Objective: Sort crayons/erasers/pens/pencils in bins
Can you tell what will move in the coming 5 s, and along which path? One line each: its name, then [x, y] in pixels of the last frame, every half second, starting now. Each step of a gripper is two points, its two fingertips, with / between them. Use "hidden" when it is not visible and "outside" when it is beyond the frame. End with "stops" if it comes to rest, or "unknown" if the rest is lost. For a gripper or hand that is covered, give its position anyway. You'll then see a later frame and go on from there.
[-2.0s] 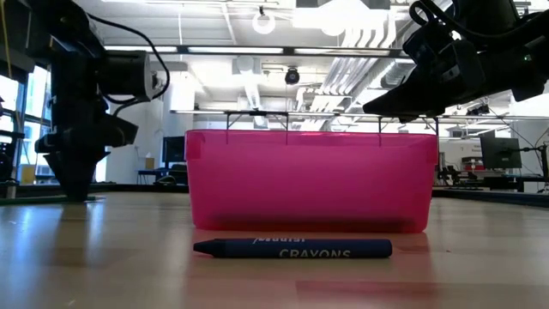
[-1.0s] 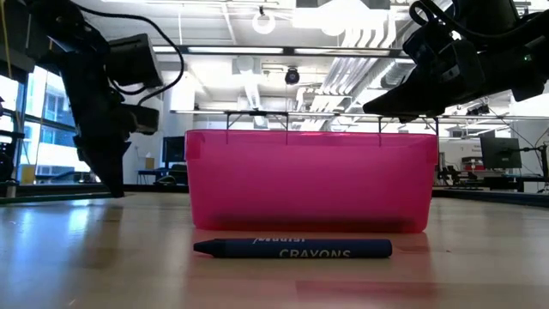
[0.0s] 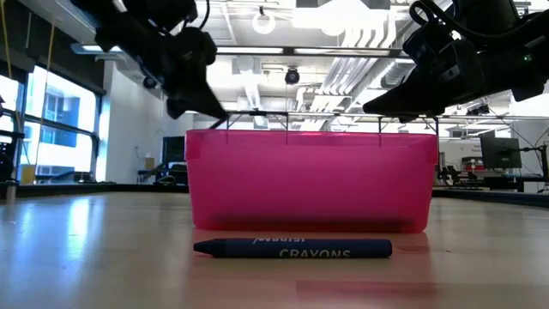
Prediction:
green pencil: [190, 144] [223, 144] hidden hidden hidden hidden hidden hidden hidden hidden hidden
pink plastic bin: [311, 180] [311, 180] [311, 180] [311, 180] [311, 180] [311, 180] [311, 180] [311, 180] [311, 180] [312, 180] [322, 181]
robot's left gripper: [225, 117]/[225, 117] [260, 111]/[260, 111] [281, 141]/[281, 141] [303, 148]/[304, 148] [294, 122]/[294, 122] [228, 88]/[228, 88] [188, 91]/[188, 91] [188, 90]/[188, 90] [184, 91]/[184, 91] stops
robot's right gripper: [363, 108]/[363, 108] [363, 108]/[363, 108] [363, 108]/[363, 108] [363, 109]/[363, 109] [365, 116]/[365, 116] [369, 104]/[369, 104] [415, 54]/[415, 54] [410, 91]/[399, 105] [339, 196]/[338, 195] [354, 245]/[348, 233] [358, 276]/[354, 267]

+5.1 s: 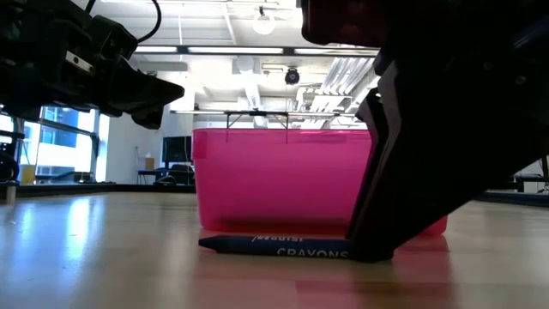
dark blue crayon: [294, 247] [267, 205] [241, 39] [273, 50] [284, 98] hidden hidden hidden hidden hidden hidden
robot's left gripper: [182, 91]/[182, 91] [183, 91]/[183, 91] [183, 92]/[183, 92] [184, 91]/[184, 91] [183, 90]/[183, 90] [185, 91]/[185, 91] [189, 95]/[189, 95] [189, 99]/[189, 99] [187, 116]/[187, 116] [172, 136]/[172, 136] [161, 158]/[161, 158]
robot's right gripper: [358, 275]/[356, 270] [329, 227]/[328, 225] [321, 30]/[320, 32] [299, 45]/[299, 45] [301, 99]/[301, 99] [305, 140]/[305, 140] [298, 173]/[298, 173] [295, 182]/[295, 182] [299, 140]/[299, 140] [355, 134]/[355, 134] [444, 152]/[444, 152]

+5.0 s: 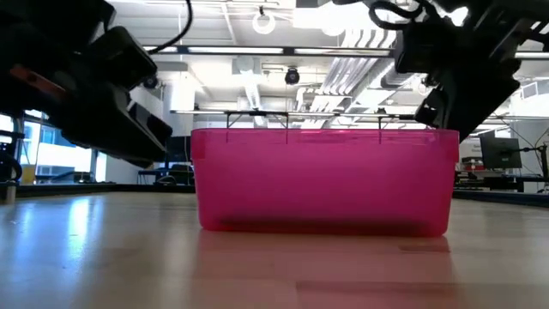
pink plastic bin: [324, 181] [324, 181] [313, 181] [302, 180] [293, 180] stops
robot's left gripper: [159, 155]/[159, 155] [192, 195]/[192, 195] [199, 190]/[199, 190] [202, 191]/[202, 191] [196, 186]/[196, 186] [179, 161]/[179, 161] [194, 110]/[194, 110] [201, 92]/[201, 92] stops
robot's right gripper: [444, 152]/[444, 152] [426, 183]/[426, 183] [398, 176]/[398, 176] [388, 173]/[388, 173] [382, 168]/[382, 168] [383, 140]/[383, 140] [376, 137]/[376, 137] [407, 174]/[411, 174] [410, 198]/[418, 197] [412, 198]/[416, 198] [417, 205]/[421, 204]

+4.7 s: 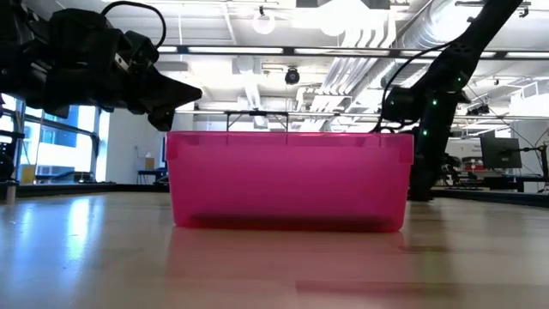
black pen: [401, 197] hidden [369, 101] [328, 82] hidden hidden hidden hidden hidden hidden hidden
robot's left gripper: [201, 93]/[201, 93] [201, 93]/[201, 93] [201, 93]/[201, 93] [201, 91]/[201, 91] [201, 91]/[201, 91] [201, 93]/[201, 93] [199, 96]/[199, 96] [167, 73]/[167, 73] outside outside outside
robot's right gripper: [414, 200]/[417, 200] [412, 195]/[412, 195] [388, 122]/[388, 123] [354, 76]/[355, 77] [316, 147]/[316, 147] [317, 171]/[317, 171] [311, 162]/[311, 165] [316, 86]/[315, 87] [352, 27]/[352, 27] [384, 5]/[384, 5] outside

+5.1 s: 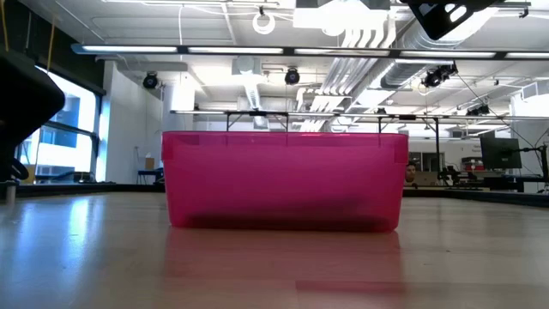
yellow pencil: hidden hidden [279, 298] [297, 294] [306, 294] [315, 278] [318, 213] [314, 66] hidden hidden hidden
robot's left gripper: outside outside outside [18, 301]/[18, 301] [19, 301]/[19, 301] [56, 269]/[38, 276] outside outside outside outside outside
robot's right gripper: outside outside outside outside outside outside outside [446, 121]/[446, 121] outside outside outside

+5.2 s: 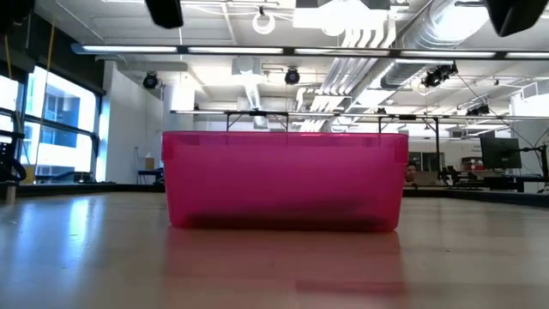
yellow pencil: hidden [274, 7] [255, 97] [255, 123] [259, 123] [267, 124] hidden hidden hidden hidden hidden
robot's left gripper: outside outside [266, 66]/[266, 66] [274, 100]/[274, 100] [287, 106]/[287, 106] [300, 102]/[300, 102] [310, 128]/[310, 127] [302, 138]/[302, 138] [306, 154]/[307, 153] [313, 114]/[313, 114] [275, 93]/[275, 92]
robot's right gripper: outside outside/[315, 20] [363, 61]/[364, 60] [381, 100]/[381, 100] [379, 109]/[379, 109] [375, 114]/[375, 114] [375, 115]/[375, 115] [376, 116]/[376, 116] [376, 116]/[376, 116] [382, 125]/[382, 125] [353, 97]/[353, 97]

